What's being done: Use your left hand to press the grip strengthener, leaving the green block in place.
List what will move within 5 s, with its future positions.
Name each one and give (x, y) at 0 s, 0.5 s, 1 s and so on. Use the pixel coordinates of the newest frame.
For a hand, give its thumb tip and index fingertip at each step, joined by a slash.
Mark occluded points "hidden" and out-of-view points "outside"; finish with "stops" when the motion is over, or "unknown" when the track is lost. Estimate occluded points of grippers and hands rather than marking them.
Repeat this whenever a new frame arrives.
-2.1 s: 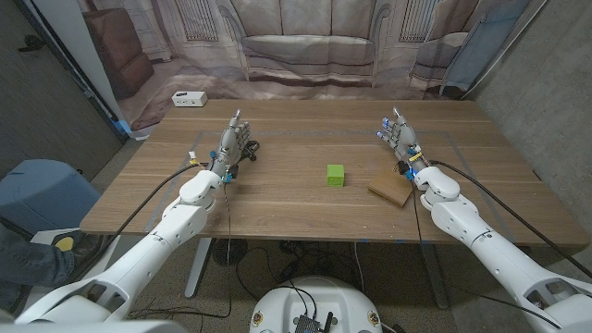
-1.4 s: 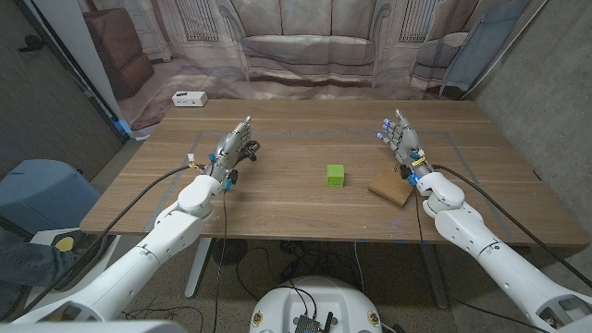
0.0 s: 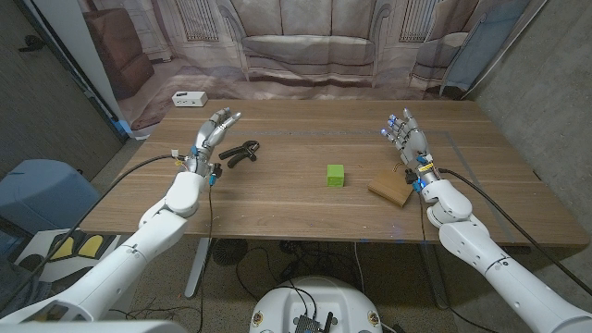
left robot hand: (240, 114)/(228, 109) (239, 118)/(223, 110) (236, 124)/(218, 112) (233, 128)/(215, 115) (231, 133)/(213, 118) (231, 136)/(216, 121) (230, 140)/(217, 123) (228, 143)/(217, 126) (225, 147)/(217, 128) (226, 150)/(219, 131) (231, 152)/(223, 134)

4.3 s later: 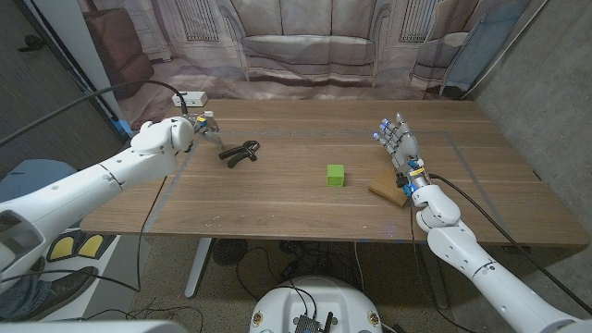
left robot hand: (224, 149)/(217, 130) (229, 151)/(222, 133) (235, 154)/(226, 136) (238, 156)/(228, 140) (240, 158)/(228, 143) (242, 159)/(230, 145) (242, 161)/(231, 147) (242, 162)/(231, 149) stops

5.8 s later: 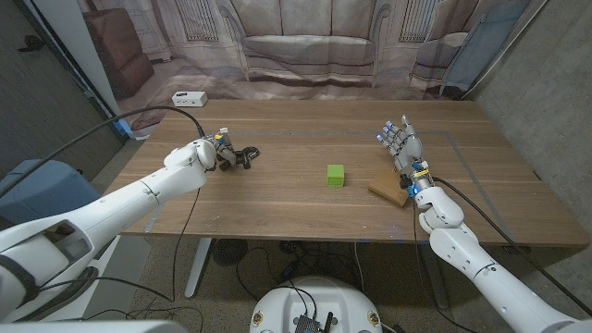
black grip strengthener: (240, 157) (241, 157) (240, 152) (239, 146) (241, 140) (242, 136) (244, 135) (244, 135) (245, 137) stops
left robot hand: (234, 166)/(234, 151) (236, 166)/(234, 150) (235, 162)/(234, 146) (234, 154)/(234, 140) (235, 149)/(235, 134) (237, 145)/(237, 130) (239, 145)/(239, 130) stops
right robot hand: (404, 116)/(388, 123) (407, 115)/(391, 122) (408, 115)/(392, 122) (409, 114)/(393, 120) (410, 111)/(393, 118) (411, 110)/(395, 116) (413, 109)/(396, 115) stops

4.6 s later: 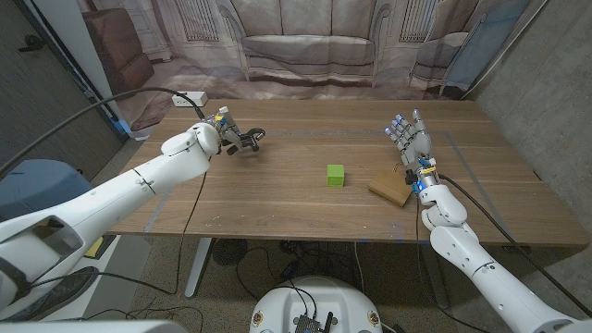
black grip strengthener: (245, 140) (245, 140) (244, 141) (244, 140) (244, 141) (243, 142) (243, 144) (243, 149) (243, 153) stops
left robot hand: (241, 149)/(240, 134) (241, 149)/(240, 134) (240, 149)/(240, 134) (242, 149)/(240, 135) (242, 150)/(238, 135) (242, 151)/(238, 136) (242, 153)/(237, 138) (242, 157)/(237, 142) stops

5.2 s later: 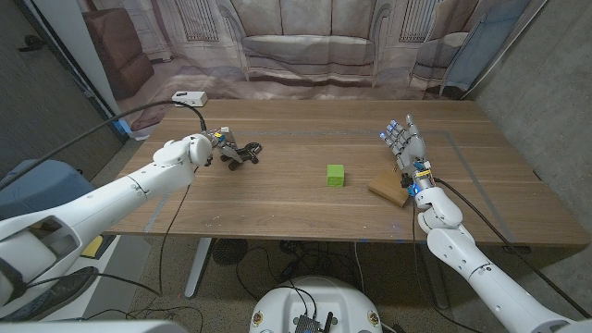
left robot hand: (242, 162)/(235, 144) (241, 158)/(236, 142) (244, 149)/(236, 135) (250, 138)/(239, 128) (256, 127)/(242, 120) (259, 111)/(249, 113) (256, 101)/(249, 106) (255, 96)/(256, 105) (258, 97)/(260, 106) (260, 97)/(263, 106) (263, 98)/(266, 106)
right robot hand: (408, 115)/(393, 122) (409, 114)/(393, 120) (410, 114)/(394, 121) (410, 114)/(394, 121) (411, 115)/(393, 120) (411, 114)/(392, 119) (411, 113)/(393, 117) (411, 107)/(394, 114) (405, 108)/(392, 114) (400, 109)/(389, 114) (394, 109)/(387, 114)

